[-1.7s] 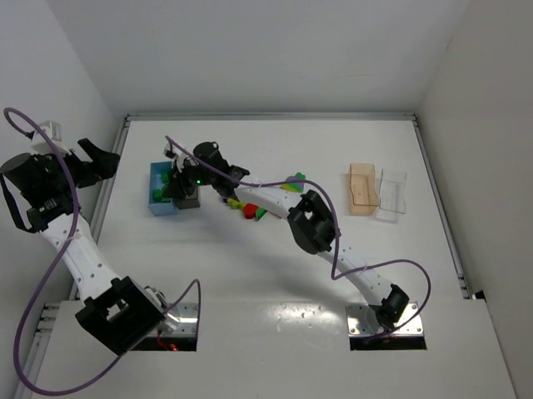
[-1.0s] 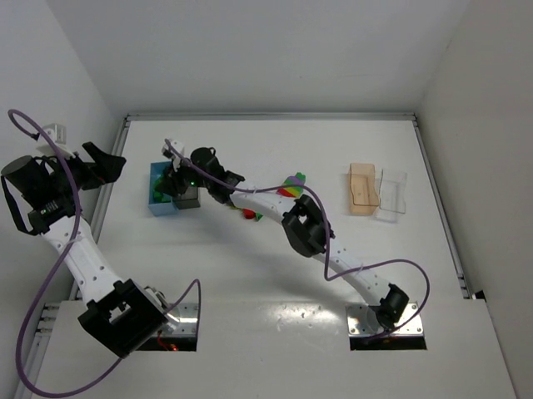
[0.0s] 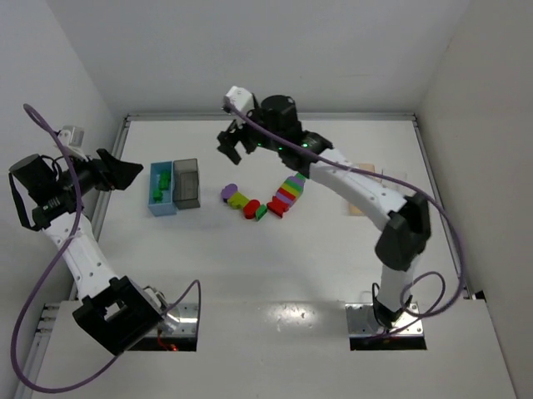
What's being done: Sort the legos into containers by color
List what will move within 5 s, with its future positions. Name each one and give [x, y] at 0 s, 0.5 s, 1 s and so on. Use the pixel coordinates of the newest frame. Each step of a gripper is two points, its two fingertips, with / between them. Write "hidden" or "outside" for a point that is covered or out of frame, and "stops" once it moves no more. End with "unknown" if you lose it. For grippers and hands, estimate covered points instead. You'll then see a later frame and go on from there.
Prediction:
purple oval lego: [229, 192] [229, 192] [229, 192] [229, 192] [229, 192] [229, 192] [228, 193] [227, 195] [237, 198] [234, 202] [227, 209]
lime lego brick: [236, 199] [236, 199] [236, 199] [236, 199] [236, 199] [236, 199] [235, 200] [233, 202] [244, 205] [242, 211] [236, 216]
lime sloped lego: [241, 202] [241, 202] [241, 202] [241, 202] [241, 202] hidden hidden [238, 204] [249, 208] [246, 213] [240, 219]
red oval lego: [252, 209] [252, 209] [252, 209] [252, 209] [252, 209] [252, 209] [252, 209] [252, 209] [266, 213] [266, 218] [260, 222]
green half-round lego: [261, 213] [261, 213] [261, 213] [261, 213] [261, 213] [261, 213] [261, 212] [262, 210] [276, 214] [277, 217] [272, 221]
robot's left gripper: [120, 162]/[141, 165] [148, 159]/[169, 165] [157, 164]/[180, 169] [147, 163]/[171, 166] [145, 163]/[169, 166] [144, 165]/[167, 167] [143, 167]/[166, 169] [148, 176]/[170, 178] [165, 191]/[183, 195] [196, 200]/[207, 204] [213, 199]/[222, 204]
robot's right gripper: [217, 148]/[235, 123] [274, 220]/[284, 200] [243, 191]/[255, 170] [241, 201]/[251, 185] [239, 203]/[248, 188] [239, 207]/[247, 192] [241, 211]/[248, 198] [241, 206]/[245, 200] [258, 218]/[262, 211] [251, 211]/[254, 202] [245, 223]/[247, 214]

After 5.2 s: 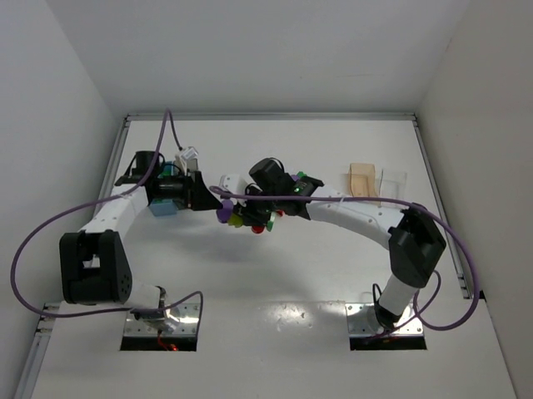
purple oval lego: [225, 211] [223, 212] [224, 213] [221, 213] [221, 220] [223, 223] stops
lime lego brick: [234, 219] [233, 219] [234, 219] [232, 219] [232, 227] [234, 229] stops
lime sloped lego: [238, 221] [237, 221] [238, 221] [236, 221] [237, 229] [238, 232] stops
red oval lego: [259, 224] [261, 225] [278, 233] [284, 249] [278, 254] stops
green half-round lego: [271, 222] [272, 223] [289, 231] [295, 249] [287, 259] stops
robot's left gripper: [213, 201]/[223, 205] [224, 205]/[226, 206] [221, 204]/[224, 206] [218, 202]/[221, 205] [218, 212]/[221, 217] [221, 214]/[223, 218] stops
robot's right gripper: [244, 222]/[246, 213] [244, 223]/[246, 213] [267, 231]/[269, 222] [270, 247]/[273, 237] [251, 227]/[257, 212] [248, 240]/[248, 227] [244, 238]/[244, 227] [241, 237]/[242, 227] [247, 230]/[249, 217] [245, 233]/[246, 218] [238, 238]/[237, 223]

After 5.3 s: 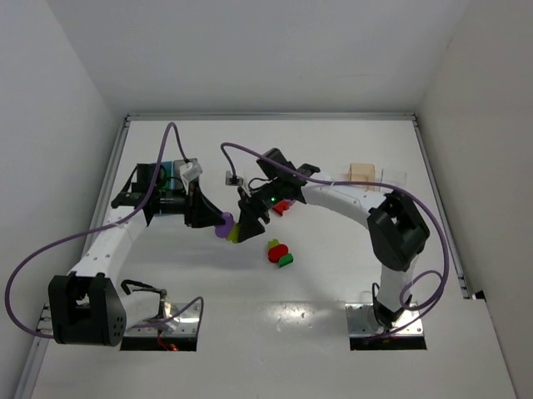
purple oval lego: [224, 224] [223, 224] [216, 212] [193, 183] [185, 183] hidden hidden hidden hidden hidden hidden
lime lego brick: [234, 233] [235, 233] [246, 243] [251, 236] [254, 226] [253, 223] [251, 220] [250, 217] [249, 214] [248, 213] [246, 206]
lime sloped lego: [238, 235] [240, 236] [251, 245] [256, 238] [259, 229] [258, 225] [256, 222] [255, 219] [254, 216] [254, 215] [262, 217]
robot's left gripper: [224, 216]/[225, 220] [223, 216]/[225, 221] [213, 202]/[216, 207] [186, 175]/[194, 177] [179, 179]/[187, 178] [176, 173]/[196, 172] [238, 180]/[245, 193] [247, 195]/[249, 212] [249, 200]/[250, 218] [250, 207]/[251, 214] [248, 204]/[250, 211]
robot's right gripper: [238, 239]/[238, 229] [238, 238]/[238, 232] [252, 247]/[252, 241] [258, 241]/[258, 234] [259, 231]/[261, 223] [262, 228]/[263, 221] [261, 227]/[262, 220] [257, 222]/[257, 214] [256, 221]/[256, 213] [254, 218]/[254, 210] [263, 220]/[264, 213]

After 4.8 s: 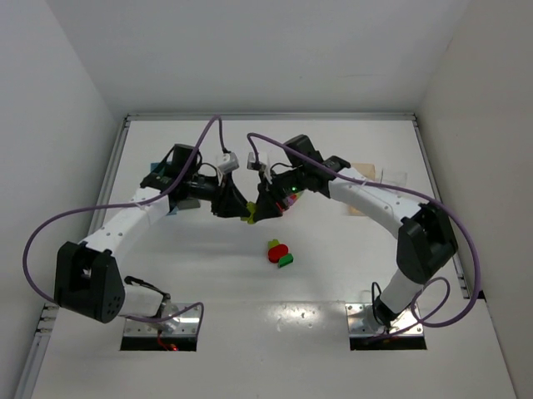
lime lego brick: [247, 212] [238, 188] [287, 163] [307, 160] [326, 158] [340, 158] [346, 166] [370, 174] [386, 182] [398, 187] [395, 187]
lime sloped lego: [253, 214] [287, 222] hidden hidden hidden [393, 193] [389, 207] stops
robot's left gripper: [249, 207]/[251, 213] [238, 183]/[243, 189] [286, 160]/[292, 167] [326, 156]/[332, 162] [333, 155]/[339, 161] [337, 155]/[343, 161] [344, 162]/[350, 167] [367, 171]/[372, 175] [391, 183]/[394, 188] [398, 185]/[403, 191] [395, 182]/[400, 188]
robot's right gripper: [254, 217]/[255, 210] [288, 224]/[291, 216] [332, 190]/[340, 185] [382, 183]/[392, 181] [394, 200]/[403, 200] [391, 193]/[401, 194] [388, 183]/[411, 184] [402, 148]/[435, 148] [406, 151]/[440, 152] stops

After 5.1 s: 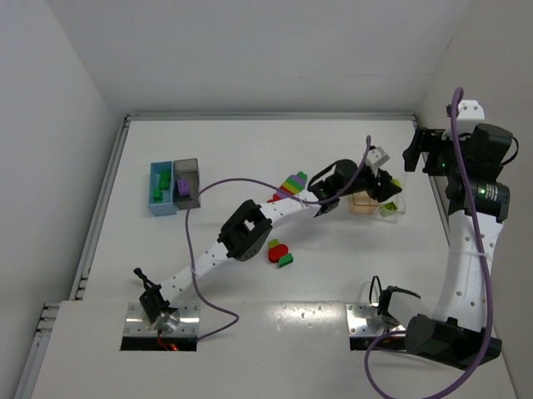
small lime lego: [273, 244] [273, 244] [273, 244] [273, 244] [273, 244] [273, 244] [273, 244] hidden [259, 204] [259, 204] [264, 200]
red oval lego: [278, 253] [278, 253] [278, 253] [278, 253] [278, 253] [278, 253] [278, 253] [279, 253] [264, 218] [262, 214] [266, 210]
green half-round lego: [286, 260] [286, 260] [286, 260] [286, 260] [286, 260] [286, 260] [286, 260] [286, 260] [270, 226] [267, 221] [271, 217]
robot's left gripper: [393, 178]/[402, 189] [390, 173]/[403, 188] [331, 111]/[351, 122] [206, 91]/[234, 95] [127, 125]/[158, 120] [111, 134]/[141, 126] [103, 140]/[132, 131] [113, 150]/[140, 143] [188, 183]/[207, 204] [237, 206]/[241, 234] [261, 220]/[262, 243]
robot's right gripper: [406, 152]/[440, 153] [404, 153]/[438, 153] [392, 155]/[423, 155] [313, 201]/[327, 190] [280, 232]/[295, 217] [271, 241]/[288, 227] [267, 247]/[282, 237] [270, 246]/[277, 241] [256, 211]/[264, 208] [254, 205]/[263, 202] [260, 201]/[268, 199]

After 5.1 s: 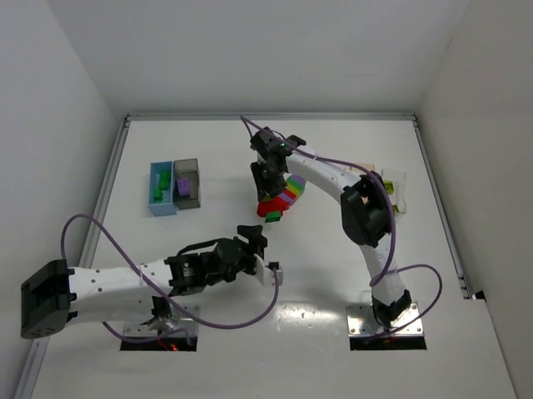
small lime lego: [265, 199] [262, 199] [260, 205] [259, 207] [259, 209] [258, 209] [259, 210] [260, 211] [259, 211] [257, 206] [269, 193]
red oval lego: [267, 209] [264, 209] [261, 214] [259, 217] [258, 219] [257, 219] [259, 220] [261, 221] [259, 222] [256, 217] [268, 203]
green half-round lego: [272, 216] [269, 219] [266, 224] [265, 226] [264, 227] [263, 228] [264, 229] [266, 230] [265, 231] [270, 249] [270, 235]
robot's left gripper: [263, 226]/[262, 247] [262, 233]/[261, 250] [264, 229]/[263, 247] [269, 225]/[269, 242] [273, 226]/[273, 237] [273, 227]/[273, 233] [272, 224]/[272, 241] [268, 225]/[267, 241] [270, 229]/[269, 236] [275, 247]/[274, 254] [274, 232]/[274, 240]
robot's right gripper: [261, 200]/[269, 198] [258, 200]/[267, 198] [255, 205]/[264, 204] [253, 207]/[262, 206] [252, 209]/[261, 208] [250, 209]/[259, 208] [253, 209]/[262, 208] [254, 210]/[263, 209] [252, 211]/[261, 210] [251, 206]/[260, 205] [265, 192]/[274, 192]

